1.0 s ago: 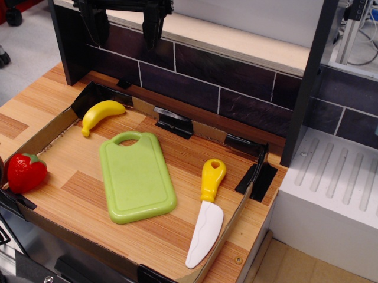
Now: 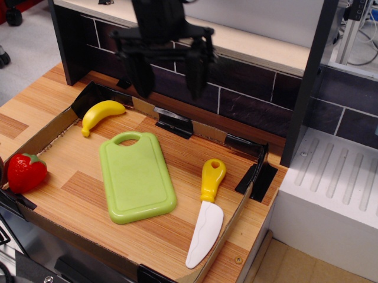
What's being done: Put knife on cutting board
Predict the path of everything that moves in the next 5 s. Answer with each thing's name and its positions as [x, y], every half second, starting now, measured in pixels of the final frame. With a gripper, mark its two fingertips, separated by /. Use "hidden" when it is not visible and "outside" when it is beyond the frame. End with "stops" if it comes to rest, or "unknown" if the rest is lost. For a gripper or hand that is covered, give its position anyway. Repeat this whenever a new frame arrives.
toy knife with yellow handle and white blade: [207, 212] [207, 212] [207, 212] [207, 212] [206, 213] [183, 184] [159, 154] [141, 159] [130, 167] stops
black robot gripper: [145, 97]/[196, 99] [174, 137]/[225, 141] [193, 172]/[242, 180] [191, 182]/[237, 192] [198, 185]/[227, 192] [170, 159]/[199, 162] [142, 133]/[171, 131] [125, 139]/[153, 137] [108, 147]/[144, 146] [113, 137]/[160, 135] [120, 120]/[171, 119]

